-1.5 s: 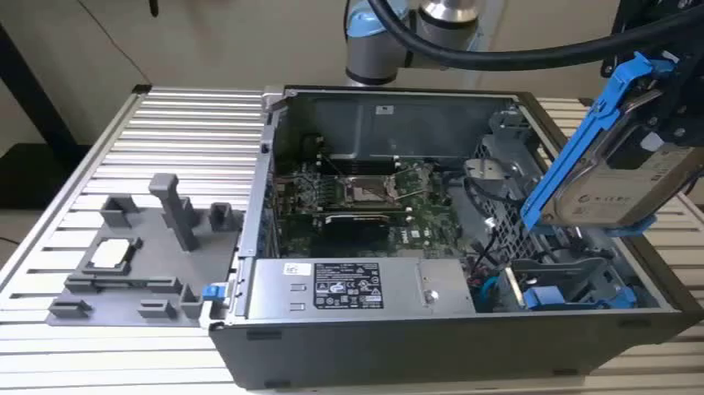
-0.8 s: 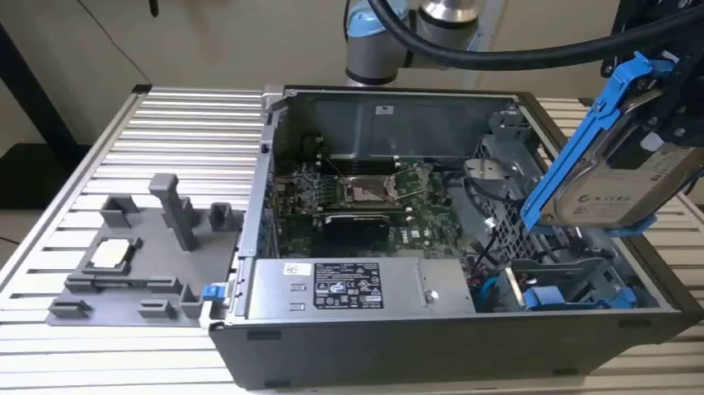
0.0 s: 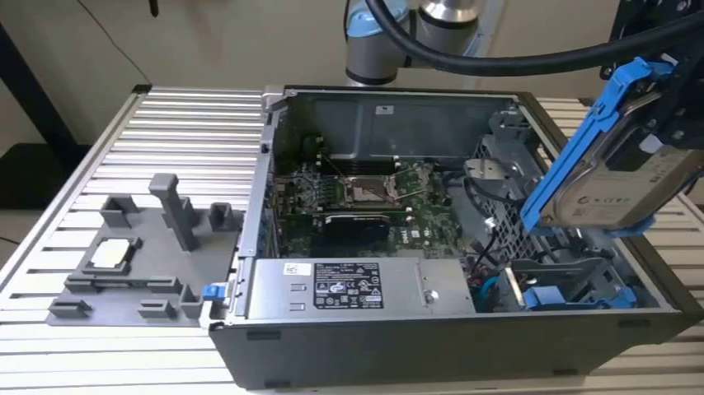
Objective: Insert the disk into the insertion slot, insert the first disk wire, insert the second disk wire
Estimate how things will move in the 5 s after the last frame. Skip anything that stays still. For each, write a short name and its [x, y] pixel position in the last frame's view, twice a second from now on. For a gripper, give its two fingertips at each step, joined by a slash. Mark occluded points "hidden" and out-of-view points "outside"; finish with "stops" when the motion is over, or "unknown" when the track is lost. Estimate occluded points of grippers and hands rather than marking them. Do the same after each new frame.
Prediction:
hard disk in blue caddy: [636, 157] [632, 167] [628, 176] [625, 185] [622, 193] [619, 200] [616, 207] [615, 211] [614, 212] [611, 217] [607, 224]
gripper: [603, 148]/[619, 167] [601, 156]/[617, 176] [598, 167]/[614, 187] [594, 175]/[610, 195] [593, 181]/[609, 202] [592, 190]/[608, 210] [591, 197]/[606, 217] [591, 199]/[606, 219] [591, 200]/[606, 221] [587, 206]/[602, 226] [584, 211]/[599, 231]

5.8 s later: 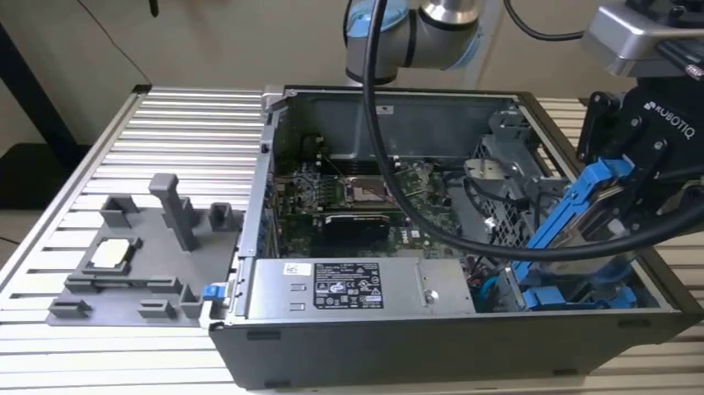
hard disk in blue caddy: [603, 230] [600, 234] [598, 238] [595, 241] [592, 247] [588, 252] [585, 256] [583, 259] [574, 267] [564, 278] [553, 289]
gripper: [580, 215]/[594, 235] [580, 215]/[594, 235] [579, 218]/[592, 238] [574, 224]/[587, 244] [570, 230]/[582, 250] [565, 236]/[577, 255] [561, 241]/[572, 260] [560, 242]/[571, 261] [560, 242]/[571, 262] [558, 237]/[574, 266] [558, 234]/[577, 266]

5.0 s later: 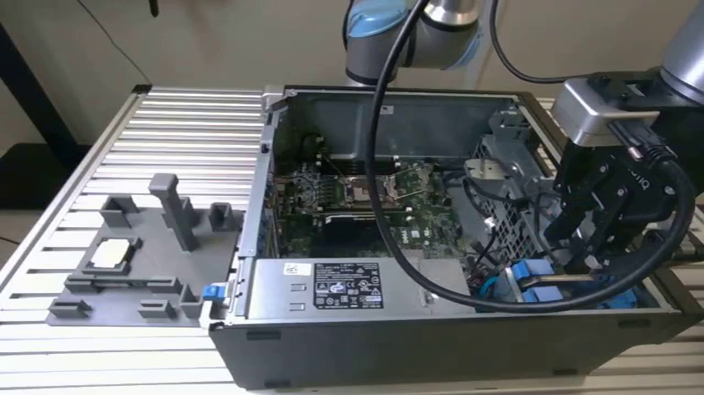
gripper: [558, 234]/[577, 266] [568, 221]/[588, 254] [577, 219]/[598, 252] [583, 216]/[604, 248] [582, 211]/[602, 242] [581, 210]/[602, 240] [582, 209]/[603, 240] [586, 209]/[608, 240] [590, 208]/[612, 238] [592, 204]/[613, 234] [594, 202]/[615, 231]

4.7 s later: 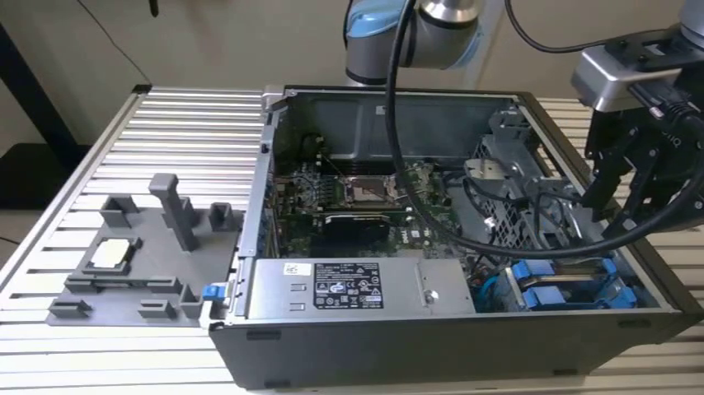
gripper: [592, 203]/[614, 233] [595, 201]/[617, 230] [596, 200]/[618, 229] [594, 199]/[616, 228] [595, 199]/[617, 228] [596, 199]/[618, 228] [597, 201]/[616, 226] [602, 208]/[610, 219] [603, 210]/[609, 217] [598, 212]/[603, 219] [599, 217]/[604, 224]

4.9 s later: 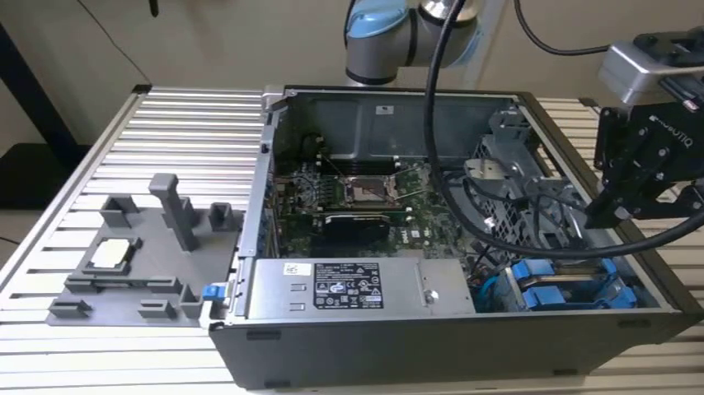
gripper: [598, 215]/[603, 222] [601, 224]/[607, 231] [601, 231]/[606, 238] [597, 236]/[602, 244] [593, 241]/[598, 249] [590, 245]/[595, 253] stops

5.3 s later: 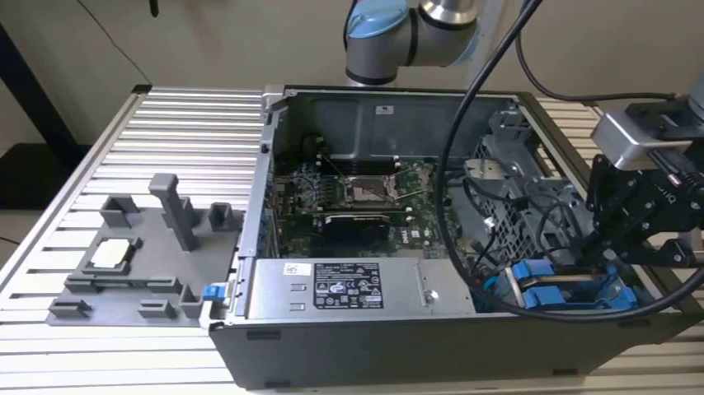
gripper: [588, 251]/[593, 258] [588, 252]/[593, 259] [587, 253]/[592, 261] [585, 256]/[589, 263] [583, 259]/[587, 267] [582, 260]/[586, 267] [580, 257]/[588, 270] [590, 247]/[598, 260] [601, 234]/[610, 247] [614, 220]/[624, 234] [617, 216]/[627, 230]

